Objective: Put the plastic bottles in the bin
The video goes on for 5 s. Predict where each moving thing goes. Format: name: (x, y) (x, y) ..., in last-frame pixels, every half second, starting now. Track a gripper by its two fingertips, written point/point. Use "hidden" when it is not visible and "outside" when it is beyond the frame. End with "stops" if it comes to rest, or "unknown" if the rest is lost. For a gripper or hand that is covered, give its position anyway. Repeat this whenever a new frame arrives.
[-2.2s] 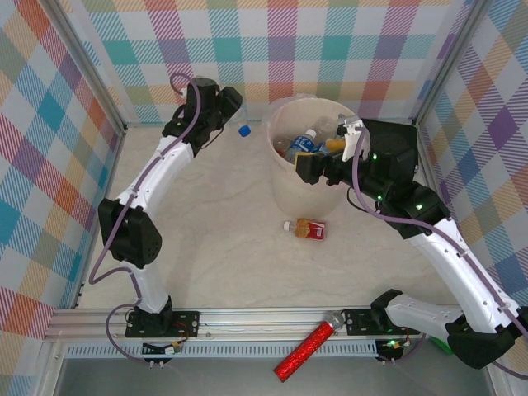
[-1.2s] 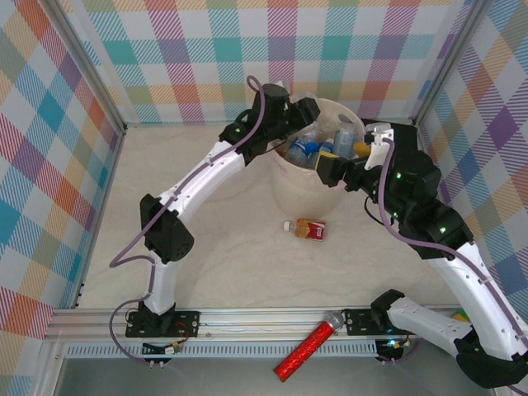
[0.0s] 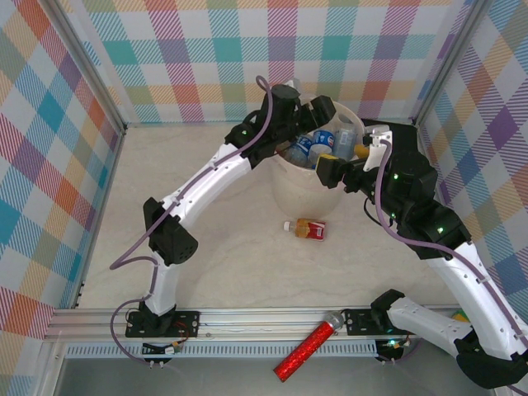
amber tea bottle with red label: (306, 229) (306, 229) (306, 229) (306, 229) (306, 229) (308, 231) (311, 236) (314, 241) (311, 246) (311, 245) (319, 242)
robot's left gripper: (309, 118)/(330, 107) (285, 114)/(313, 105) (250, 140)/(280, 134) (236, 159)/(266, 156) (238, 162)/(268, 159) (239, 163)/(269, 160) (239, 163)/(269, 160) (240, 164)/(270, 161) (237, 166)/(267, 163) (232, 167)/(262, 164) (231, 167)/(261, 164)
robot's right gripper: (321, 156)/(354, 148) (317, 165)/(348, 158) (319, 204)/(347, 208) (314, 229)/(338, 235) (310, 226)/(332, 233) (312, 226)/(333, 234) (325, 237)/(344, 249) (326, 235)/(339, 253) (317, 237)/(326, 260) (314, 235)/(322, 257) (317, 232)/(322, 248)

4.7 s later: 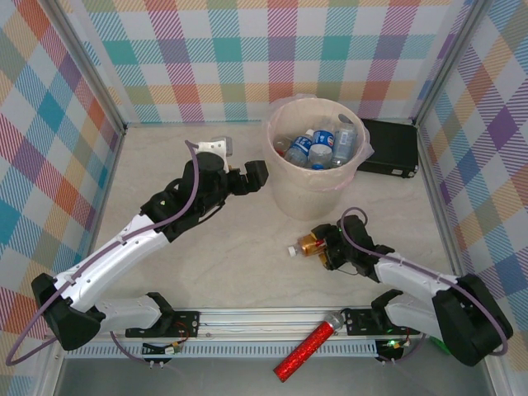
amber tea bottle with red label: (311, 245) (324, 239) (356, 207) (338, 150) (312, 124) (297, 130) (294, 130) (295, 123) stops
robot's left gripper: (232, 168)/(262, 165) (231, 167)/(261, 164) (230, 167)/(261, 164) (223, 168)/(254, 165) (214, 167)/(245, 164) (211, 168)/(242, 165) (211, 168)/(242, 165) (210, 167)/(242, 165) (204, 168)/(238, 164) (185, 177)/(219, 173) (154, 186)/(187, 181)
robot's right gripper: (313, 235)/(320, 254) (326, 230)/(332, 244) (357, 199)/(368, 209) (336, 146)/(356, 148) (300, 117)/(320, 114) (289, 126)/(308, 121) (281, 131)/(312, 123) (283, 130)/(314, 122) (302, 149)/(335, 144) (336, 175)/(370, 174) (357, 204)/(390, 207)

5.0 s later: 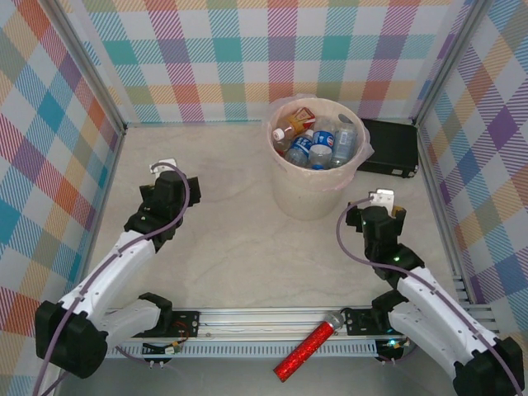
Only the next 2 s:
robot's left gripper: (154, 186)/(187, 181) (141, 201)/(169, 191) (159, 197)/(186, 191) (170, 197)/(196, 195) (170, 196)/(197, 194)
robot's right gripper: (357, 204)/(390, 207) (361, 197)/(392, 200) (356, 193)/(384, 195) (352, 185)/(380, 187) (351, 188)/(378, 189)

